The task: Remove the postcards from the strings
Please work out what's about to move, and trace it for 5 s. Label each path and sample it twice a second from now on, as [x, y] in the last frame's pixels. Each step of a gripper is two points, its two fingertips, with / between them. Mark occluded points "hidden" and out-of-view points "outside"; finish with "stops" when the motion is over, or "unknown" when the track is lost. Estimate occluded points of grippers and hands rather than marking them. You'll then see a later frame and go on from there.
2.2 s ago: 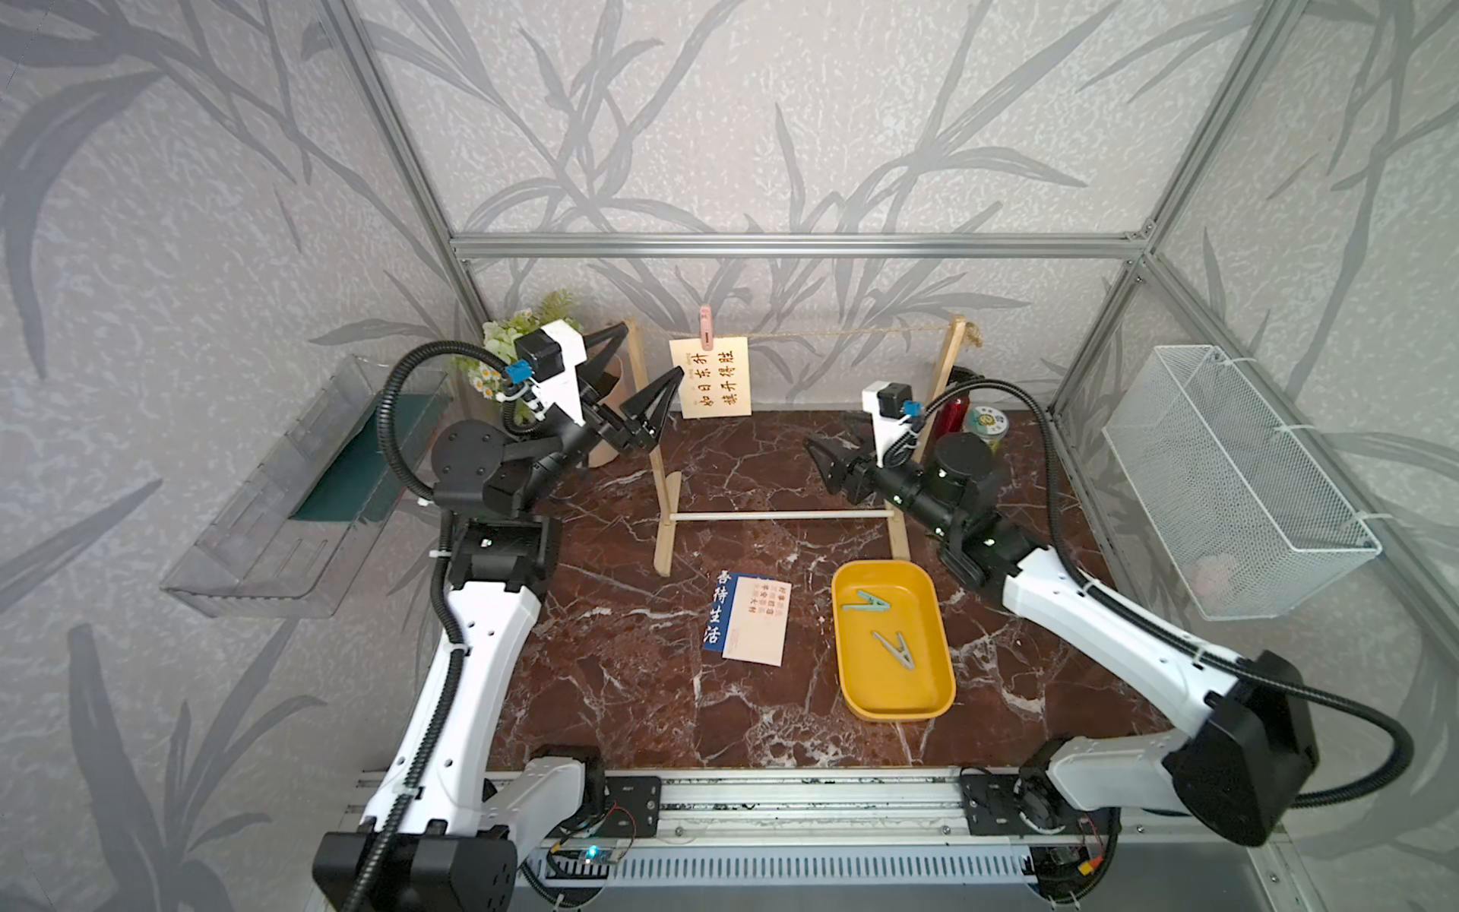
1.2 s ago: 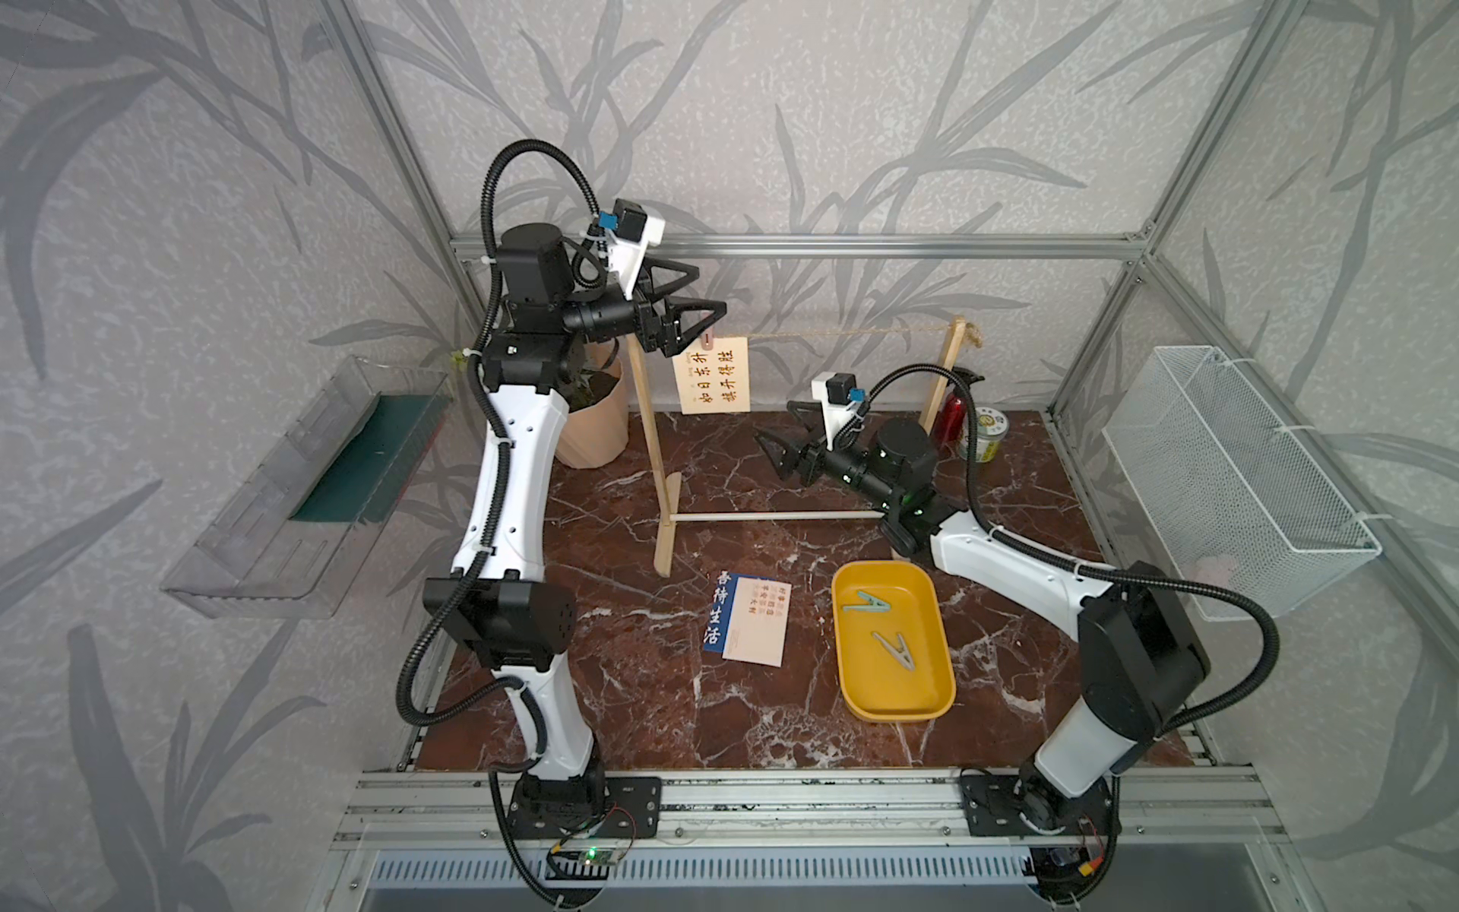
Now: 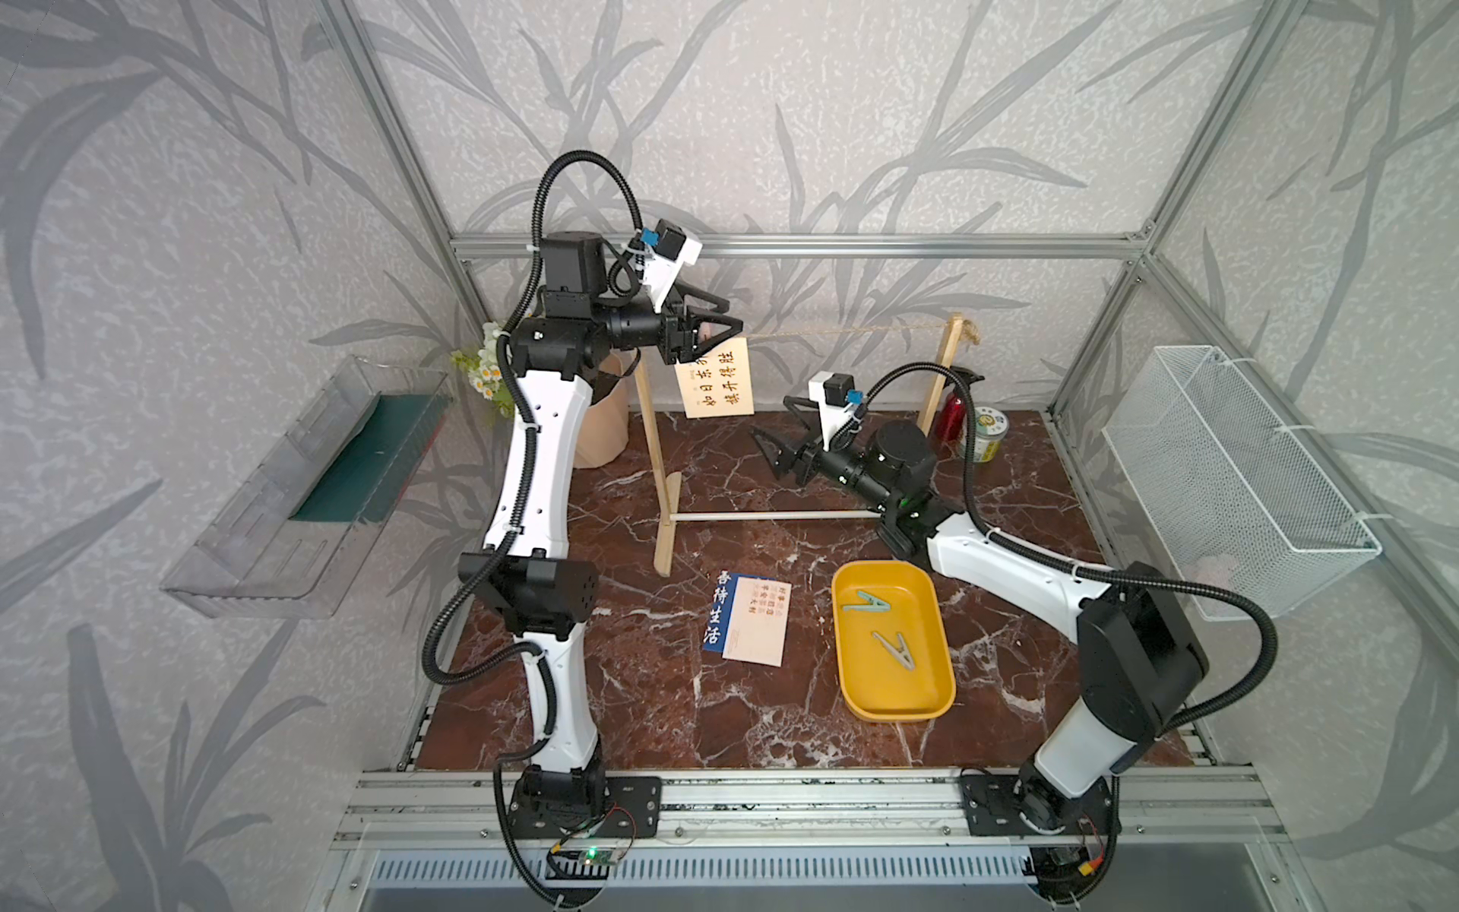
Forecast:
cream postcard with calligraphy: [714, 378] [714, 378] [714, 378] [729, 457] [739, 503] stops
pink clothespin: [707, 328] [707, 331] [707, 331] [707, 332] [707, 327] [708, 312] [743, 356] hidden [903, 621] [892, 611] [889, 609]
robot's left gripper: [728, 305]/[740, 325] [729, 307]/[740, 323] [730, 307]/[740, 322] [732, 311]/[738, 318] [733, 311]/[738, 318] [726, 271]/[732, 279] [784, 376]/[792, 387] [898, 580]/[906, 590] [842, 531]/[883, 574] [733, 510]/[771, 546] [723, 509]/[753, 541]
robot's right gripper: [750, 427]/[783, 400] [744, 413]/[778, 387] [723, 397]/[744, 373] [727, 394]/[737, 383] [728, 395]/[736, 386] [737, 443]/[748, 431] [781, 459]/[798, 446] [947, 520]/[977, 516] [923, 557]/[961, 545] stops

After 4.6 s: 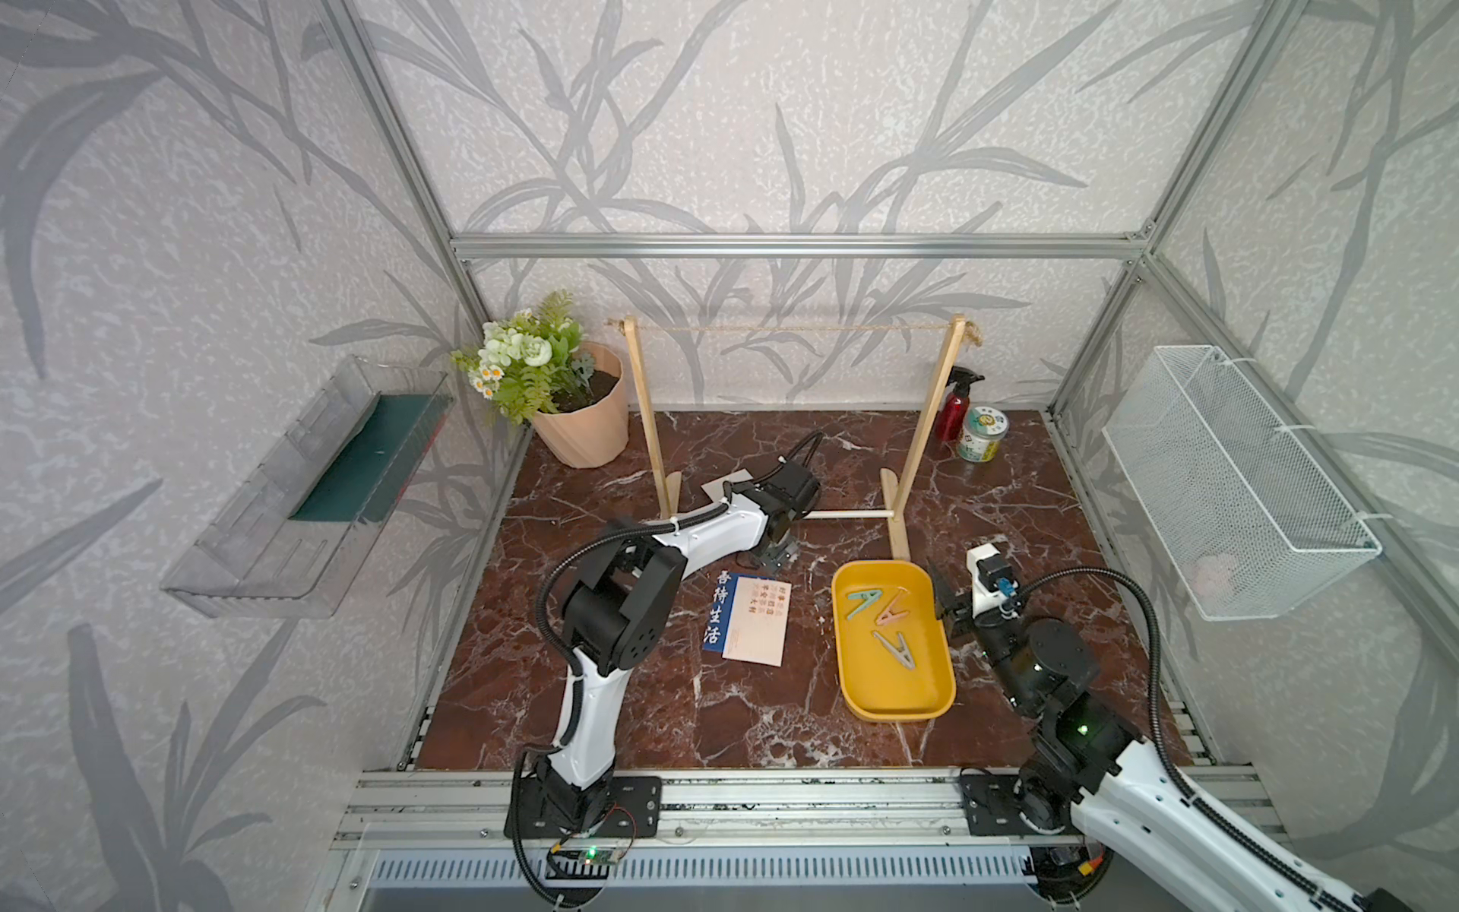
cream postcard with calligraphy: [741, 499] [738, 502] [725, 477] hidden hidden hidden [778, 683] [780, 705] stops
robot's left gripper: [730, 514]/[766, 551] [724, 512]/[750, 539] [739, 526]/[742, 530] [750, 532]/[750, 533] [764, 571]/[764, 572] [769, 631]/[770, 632] [747, 661]/[750, 664] [693, 544]/[718, 570] [559, 540]/[616, 532] [512, 559]/[569, 533] [553, 556]/[610, 540]
robot's right gripper: [927, 559]/[970, 544] [927, 562]/[970, 546] [929, 563]/[971, 548] [930, 564]/[973, 548] [931, 563]/[975, 548] [934, 564]/[979, 549] [939, 565]/[984, 550] [933, 567]/[983, 551] [969, 568]/[1033, 569] [968, 549]/[1030, 550] [954, 540]/[1014, 533]

